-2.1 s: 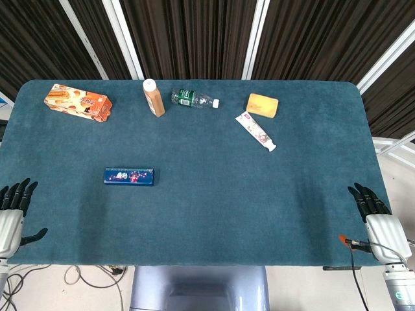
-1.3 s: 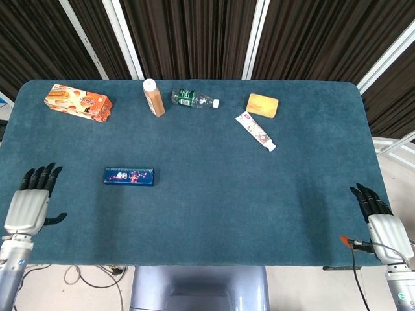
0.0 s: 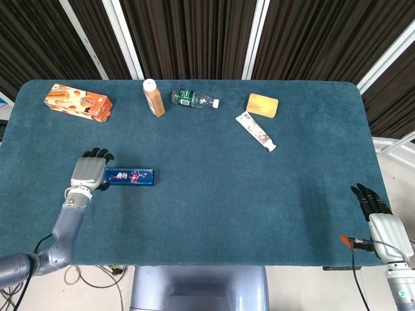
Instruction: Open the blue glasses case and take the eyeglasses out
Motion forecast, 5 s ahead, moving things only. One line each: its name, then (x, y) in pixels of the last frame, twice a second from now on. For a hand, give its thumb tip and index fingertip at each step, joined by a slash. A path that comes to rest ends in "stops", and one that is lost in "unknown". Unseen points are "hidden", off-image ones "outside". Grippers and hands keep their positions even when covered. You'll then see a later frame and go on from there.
blue glasses case: (129, 177) (129, 177) (129, 177) (130, 176) (130, 176) (133, 178) (134, 180) (135, 178) (137, 174) (136, 172) (136, 171)
left hand: (109, 184)/(113, 158) (115, 185)/(119, 163) (116, 184)/(120, 163) (118, 182)/(121, 163) (118, 182)/(121, 163) (120, 184)/(124, 165) (121, 186)/(125, 167) (123, 183)/(126, 165) (126, 178)/(129, 161) (125, 173)/(126, 156) (122, 164)/(123, 144)

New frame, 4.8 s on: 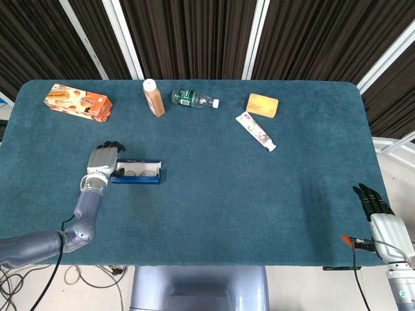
blue glasses case: (136, 172) (136, 169) (137, 167) (137, 165) (137, 165) (137, 166) (132, 171) (132, 185) (135, 196) stops
wire-frame eyeglasses: (138, 175) (138, 175) (138, 175) (138, 175) (138, 175) (138, 175) (137, 178) (141, 186) (145, 192) stops
left hand: (123, 169)/(124, 150) (121, 156)/(122, 137) (112, 166)/(114, 145) (103, 180)/(108, 158) (107, 189)/(114, 169) (110, 194)/(116, 174) (111, 207)/(119, 186) (127, 222)/(136, 201) (142, 217)/(152, 197) (144, 196)/(153, 174) (146, 188)/(155, 165)

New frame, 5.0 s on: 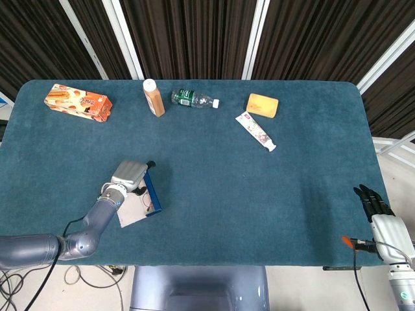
blue glasses case: (135, 196) (134, 200) (128, 213) (130, 214) (130, 214) (130, 214) (130, 214) (129, 214) (127, 211) (124, 199) (119, 190)
wire-frame eyeglasses: (145, 192) (142, 193) (128, 201) (127, 202) (127, 202) (127, 202) (127, 202) (127, 202) (127, 200) (124, 188) (121, 180)
left hand: (146, 188)/(155, 165) (136, 192)/(143, 170) (106, 208)/(114, 188) (101, 208)/(108, 188) (109, 200)/(112, 184) (119, 200)/(120, 187) (123, 200)/(124, 189) (124, 199)/(125, 190) (124, 196)/(126, 188) (121, 185)/(123, 176) (117, 176)/(120, 167)

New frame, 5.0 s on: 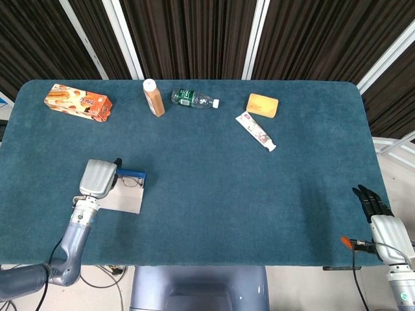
wire-frame eyeglasses: (121, 180) (120, 204) (115, 199) (115, 199) (115, 199) (115, 199) (115, 199) (114, 199) (118, 195) (141, 194) (163, 196)
left hand: (117, 176)/(120, 167) (113, 178)/(117, 169) (102, 184)/(105, 152) (110, 190)/(111, 179) (110, 198)/(112, 190) (112, 198)/(113, 191) (113, 198)/(114, 193) (113, 197)/(114, 194) (116, 194)/(118, 191) (141, 193)/(143, 189) (158, 202)/(163, 183)

